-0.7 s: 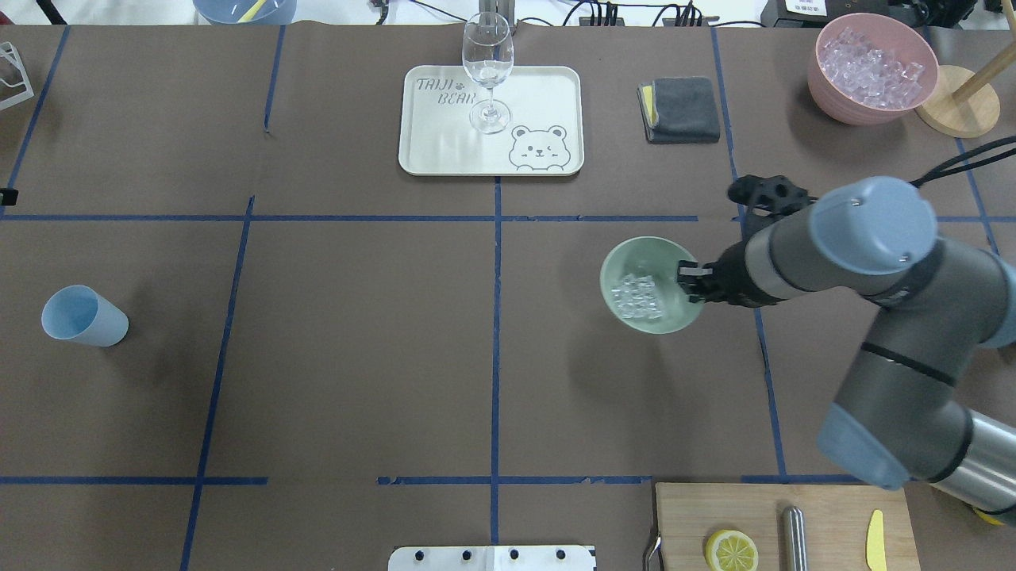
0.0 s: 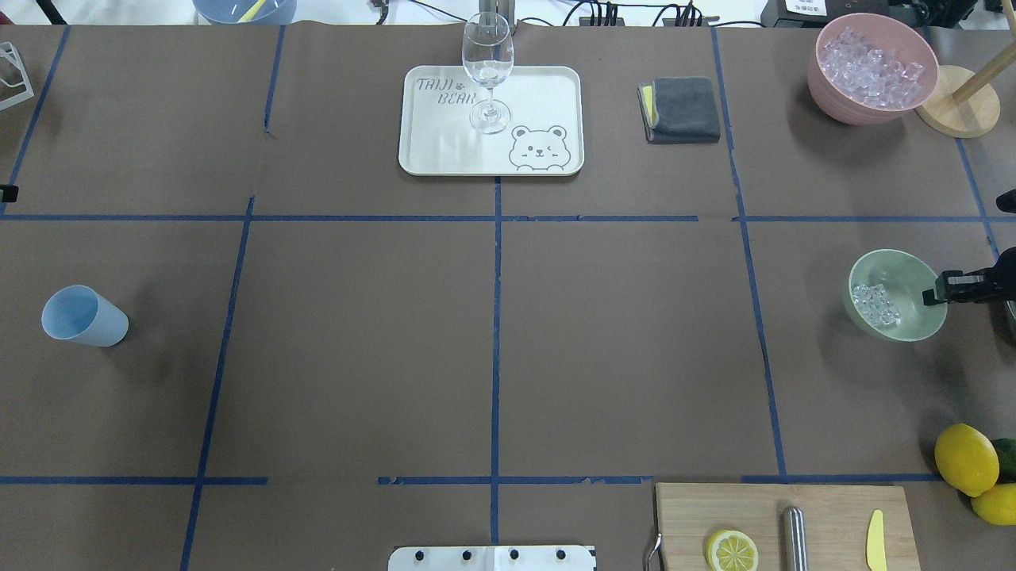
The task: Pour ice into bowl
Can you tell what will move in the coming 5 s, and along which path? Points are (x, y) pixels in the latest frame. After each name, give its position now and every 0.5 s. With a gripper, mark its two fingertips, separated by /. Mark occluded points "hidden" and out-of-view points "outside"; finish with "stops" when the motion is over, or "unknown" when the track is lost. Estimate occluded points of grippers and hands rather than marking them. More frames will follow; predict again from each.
green bowl with ice: (897, 295) (878, 303) (860, 311) stops
robot's left gripper: outside/(17, 192) outside/(17, 192) outside/(16, 193) outside/(18, 191) outside outside outside outside outside outside outside
robot's right gripper: (927, 298)/(929, 298) (913, 304)/(915, 304) (893, 311)/(897, 311) (900, 288)/(937, 293) (987, 242)/outside outside outside outside outside outside outside

